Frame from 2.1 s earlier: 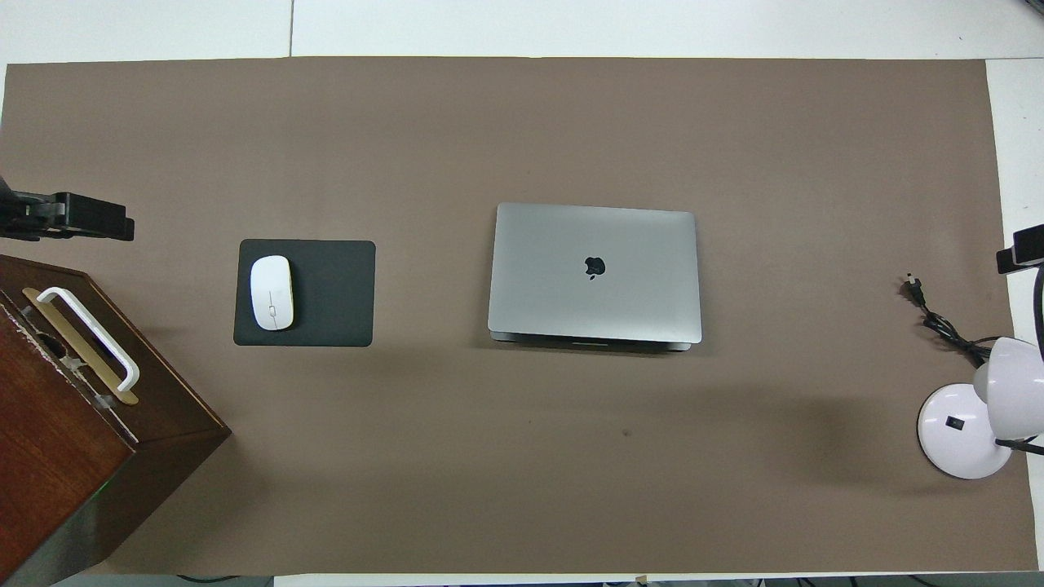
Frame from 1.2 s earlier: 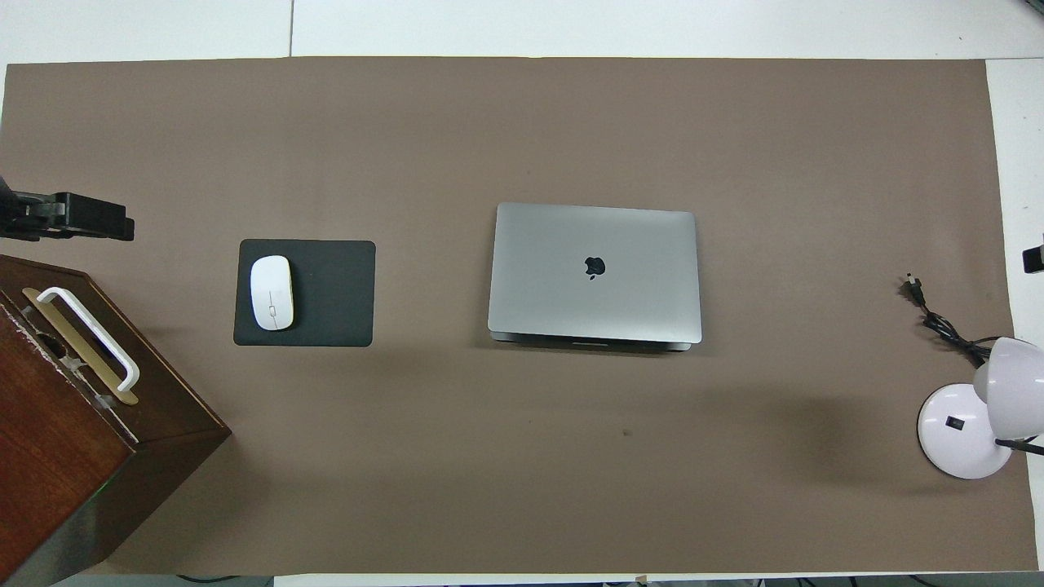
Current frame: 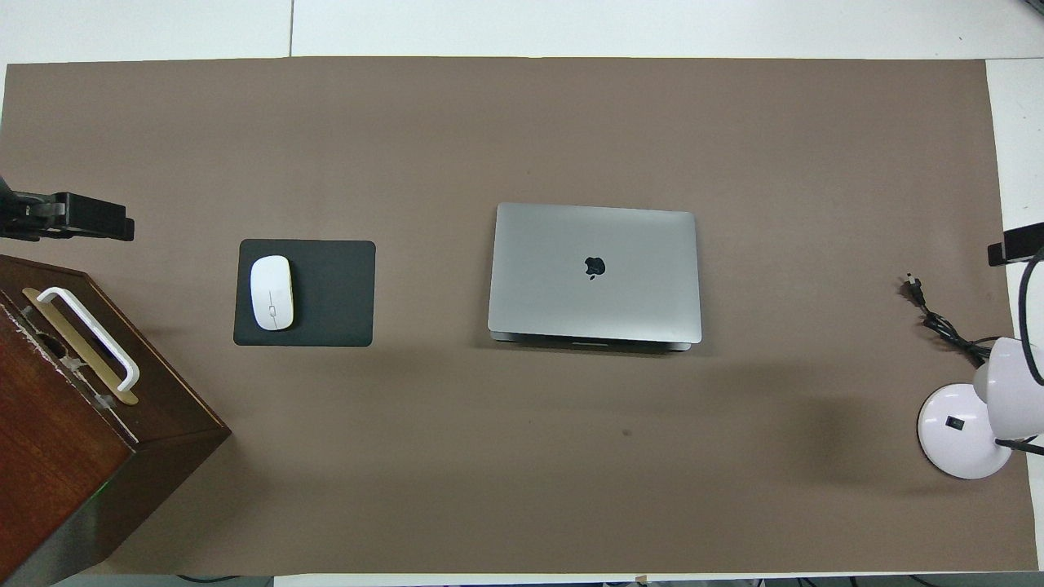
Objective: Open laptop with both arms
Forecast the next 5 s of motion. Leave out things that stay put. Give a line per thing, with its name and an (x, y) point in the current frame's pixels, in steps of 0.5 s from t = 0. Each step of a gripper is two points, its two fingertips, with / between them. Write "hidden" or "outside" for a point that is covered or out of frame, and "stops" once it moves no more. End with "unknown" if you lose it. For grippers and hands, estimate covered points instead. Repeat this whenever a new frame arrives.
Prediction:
robot's left gripper: (122, 228)/(34, 230) (122, 228)/(34, 230) (128, 228)/(39, 229) (135, 229)/(52, 229) (131, 252)/(111, 253) (219, 253)/(218, 253) (309, 295)/(308, 295) (367, 321)/(367, 321) (422, 330)/(421, 329) (451, 339)/(451, 339) (482, 331)/(481, 331)
robot's right gripper: outside/(996, 254) (985, 252)/(920, 236) (865, 266)/(815, 228) (774, 282)/(739, 231) (726, 331)/(703, 274) (718, 353)/(703, 291) (684, 353)/(669, 294) (674, 343)/(660, 286) (655, 345)/(642, 289) stops

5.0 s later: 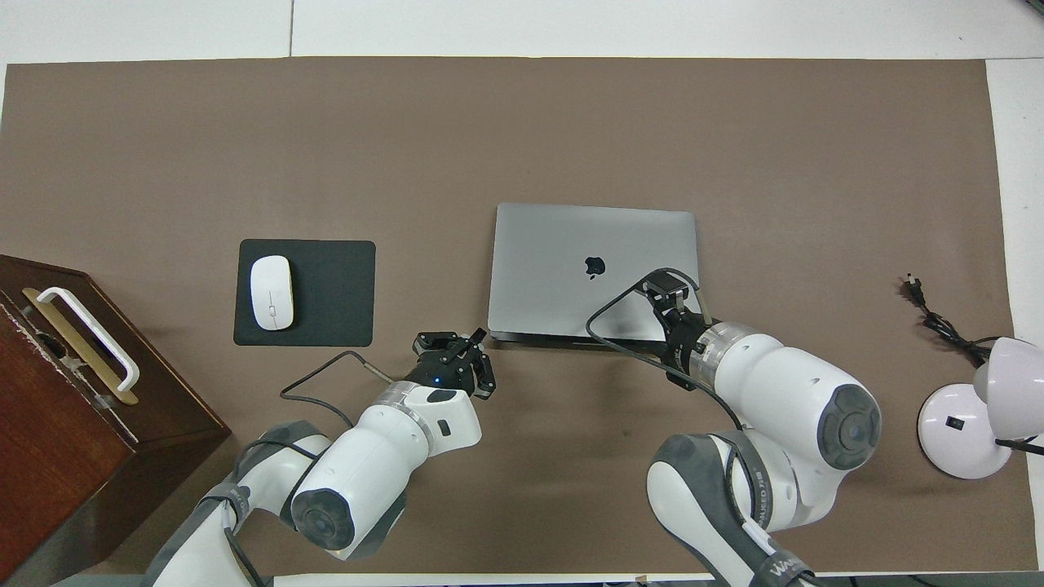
silver laptop: (595, 276) (595, 276) (595, 276) (595, 276) (595, 276) (595, 276) (595, 275) (596, 272) (597, 256) stops
robot's left gripper: (481, 331)/(480, 331) (492, 326)/(491, 326) (502, 324)/(502, 323) stops
robot's right gripper: (652, 342)/(639, 288) (650, 338)/(636, 284) (649, 337)/(636, 283) (649, 337)/(636, 283) (649, 336)/(636, 282) (645, 324)/(631, 269) (634, 277)/(617, 222) (635, 228)/(611, 174) (655, 179)/(626, 126) (662, 164)/(633, 111) (635, 182)/(607, 120)

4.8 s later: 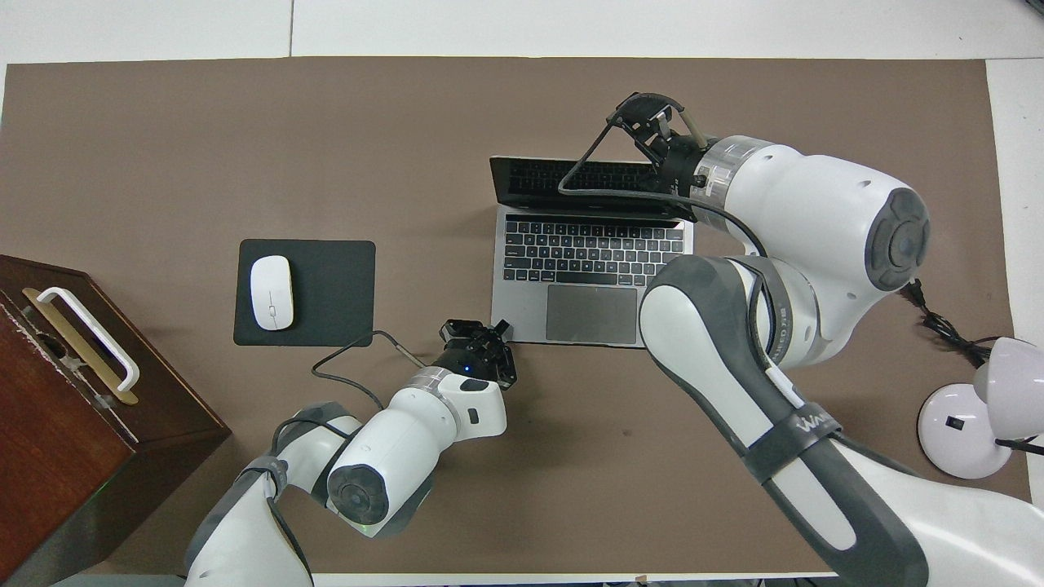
robot's left gripper: (503, 323)/(503, 323) (503, 323)/(503, 322) (497, 318)/(497, 318) (496, 308)/(496, 308) (452, 302)/(452, 302) (393, 274)/(392, 273) (325, 249)/(317, 247) (279, 246)/(218, 235) (206, 243)/(127, 237) (111, 241)/(21, 243) (97, 247)/(6, 251)
robot's right gripper: (643, 175)/(614, 118) (664, 181)/(629, 120) (764, 206)/(704, 173) (906, 270)/(828, 254) outside/(975, 253) outside/(999, 239) outside/(996, 231) outside/(1001, 229) outside/(993, 229) outside/(991, 229) outside/(980, 229)

